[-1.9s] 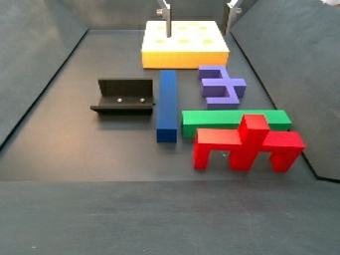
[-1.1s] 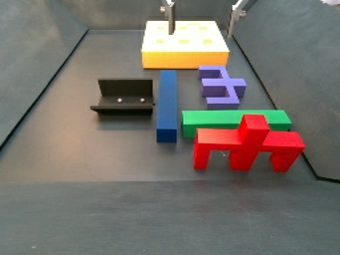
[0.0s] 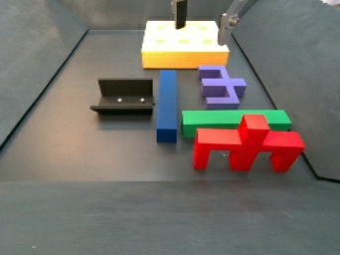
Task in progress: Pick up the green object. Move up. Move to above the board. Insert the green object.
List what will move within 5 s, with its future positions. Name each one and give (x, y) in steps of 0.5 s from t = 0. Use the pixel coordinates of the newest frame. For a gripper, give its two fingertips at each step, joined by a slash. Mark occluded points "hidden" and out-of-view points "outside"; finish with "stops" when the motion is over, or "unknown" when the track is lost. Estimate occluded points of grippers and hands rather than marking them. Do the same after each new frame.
gripper: (180, 26)/(220, 41) (185, 32)/(214, 51) (194, 51)/(210, 74) (197, 67)/(208, 91) (206, 86)/(217, 112) (210, 99)/(220, 125) (212, 106)/(222, 133) (219, 107)/(230, 134) (219, 108)/(230, 135) (221, 113)/(226, 125) (220, 108)/(225, 120)

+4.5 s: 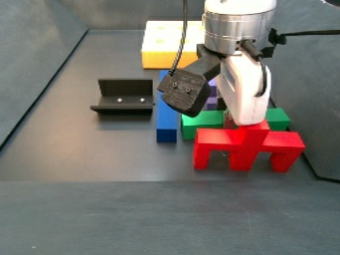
green bar: (235, 123) (233, 120) (231, 116) (238, 87) (252, 39) hidden hidden hidden hidden hidden hidden
gripper: (221, 113)/(226, 125) (220, 108)/(225, 120) (215, 105)/(220, 116) (219, 93)/(223, 104) (232, 39)/(239, 49) outside outside outside outside outside outside

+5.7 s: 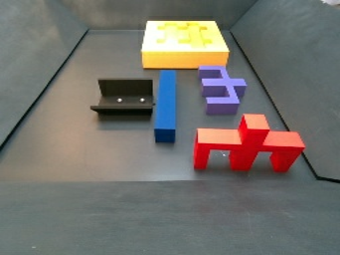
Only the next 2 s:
green bar: hidden hidden (195, 23) (196, 29) (197, 30)
gripper: outside outside (187, 21)/(200, 20) (187, 24)/(199, 23) (190, 27)/(202, 27)

